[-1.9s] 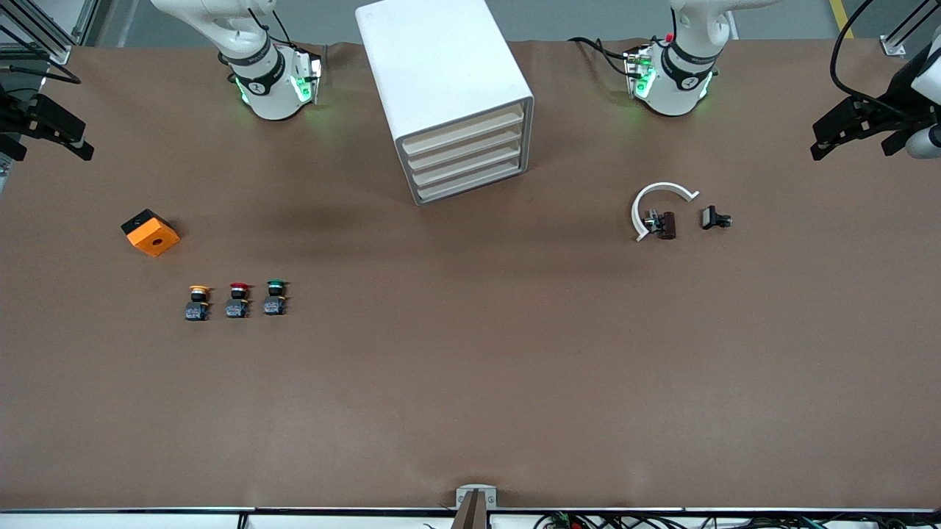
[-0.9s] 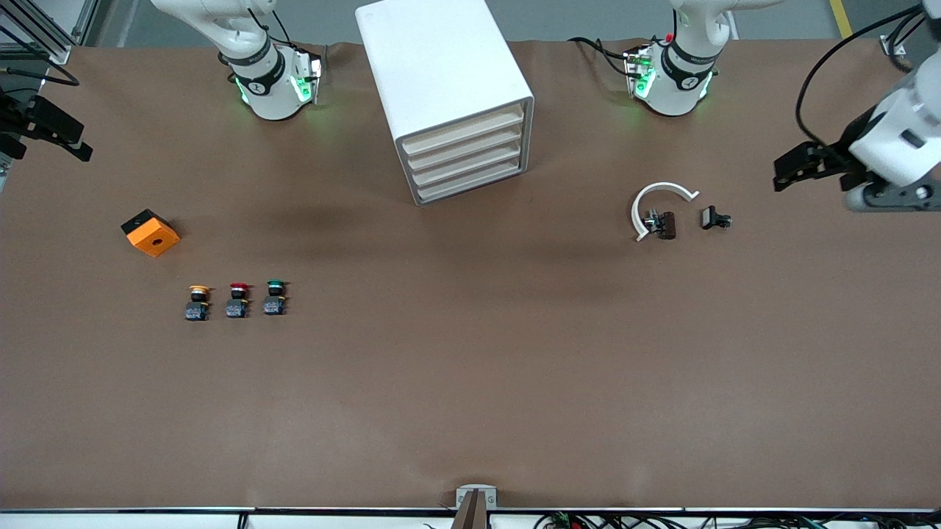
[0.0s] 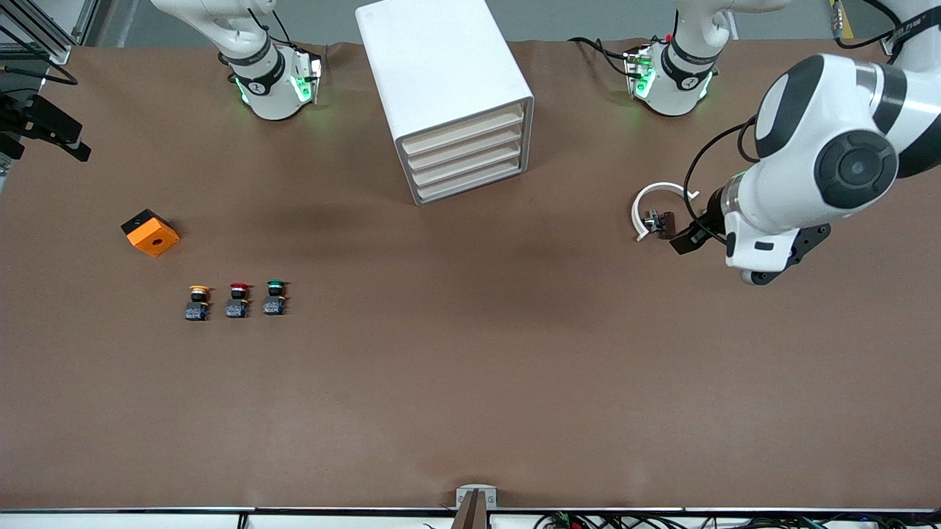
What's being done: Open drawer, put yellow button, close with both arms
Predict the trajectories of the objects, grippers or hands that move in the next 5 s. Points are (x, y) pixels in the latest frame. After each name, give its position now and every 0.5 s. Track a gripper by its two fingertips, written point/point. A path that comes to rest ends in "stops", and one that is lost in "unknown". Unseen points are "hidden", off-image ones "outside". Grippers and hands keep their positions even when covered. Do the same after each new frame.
yellow push button: (197, 303) (197, 303) (197, 303) (197, 303) (197, 303) (197, 303) (197, 303) (196, 303) (195, 303) (199, 292) (227, 243)
white drawer: (448, 69) (448, 69) (448, 69) (448, 69) (448, 69) (448, 69) (448, 69) (452, 82) (457, 102) (467, 135) (475, 161)
robot's left gripper: (679, 238)/(720, 205) (650, 232)/(675, 189) (590, 205)/(599, 160) (535, 181)/(537, 145) (499, 174)/(496, 152) (481, 156)/(477, 140) (470, 140)/(465, 124) (467, 137)/(466, 132) (475, 166)/(474, 161) (482, 197)/(481, 192) (497, 233)/(496, 229)
robot's right gripper: (24, 154)/(87, 156) (58, 197)/(115, 198) (79, 243)/(132, 245) (130, 288)/(174, 290) (155, 302)/(195, 304) (161, 306)/(200, 307) (166, 306)/(204, 308) (174, 306)/(210, 307) (188, 309)/(204, 309) (183, 305)/(200, 306) (191, 260)/(209, 264)

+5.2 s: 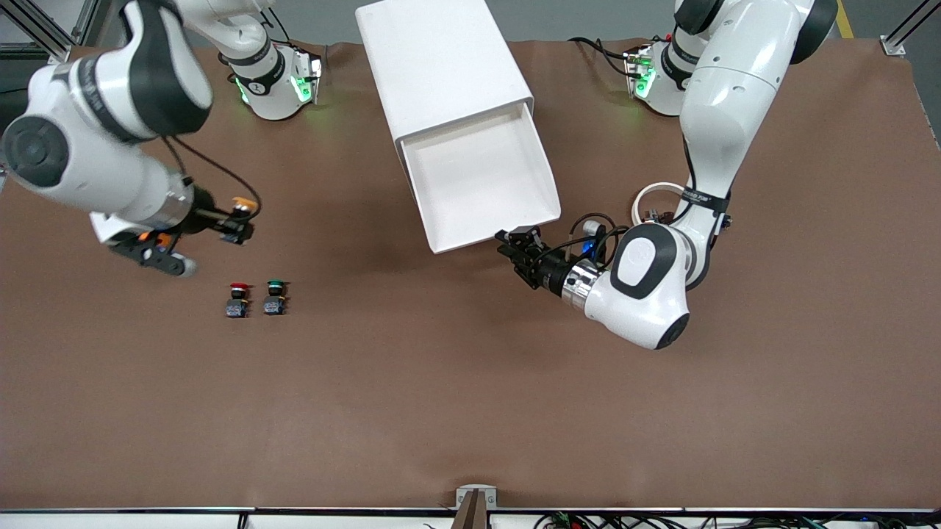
yellow push button: (240, 220) (349, 177) (431, 158) (478, 173) (479, 177) (478, 181) (478, 184) hidden hidden hidden hidden
white drawer: (479, 173) (479, 173) (479, 173) (479, 173) (479, 173) (479, 173) (477, 165) (467, 131) (457, 96) (448, 69) (448, 69)
robot's left gripper: (499, 245)/(497, 234) (530, 281)/(530, 238) (583, 304)/(598, 260) (630, 336)/(663, 304) (616, 334)/(656, 313) (573, 298)/(614, 285) (519, 257)/(559, 248) (486, 216)/(526, 207) (462, 175)/(503, 169) (448, 157)/(487, 148) (445, 155)/(483, 144)
robot's right gripper: (230, 227)/(248, 233) (340, 181)/(357, 191) (420, 160)/(435, 171) (466, 174)/(481, 185) (466, 177)/(489, 196) (442, 185)/(478, 211) (337, 231)/(382, 251) (208, 255)/(259, 264) (131, 259)/(185, 261) (59, 258)/(119, 259) (34, 230)/(95, 233)

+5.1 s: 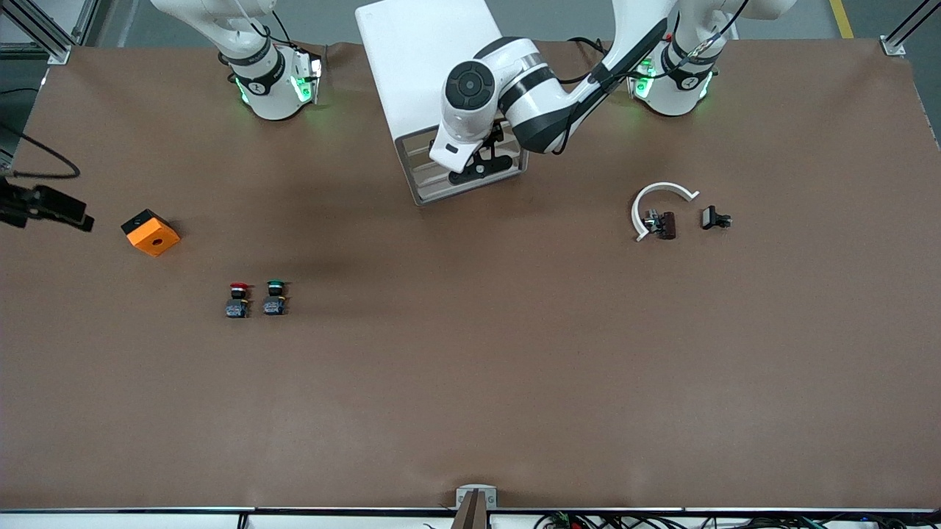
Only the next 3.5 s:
robot's left gripper: (445, 156)/(483, 144) (484, 228)/(521, 207) (577, 285)/(613, 259) (668, 296)/(712, 273) (740, 262)/(795, 244) (777, 224)/(841, 212) (803, 194)/(867, 187) (793, 169)/(857, 162)
robot's right gripper: (27, 221)/(89, 224) (24, 180)/(86, 183) (24, 168)/(85, 170) stops

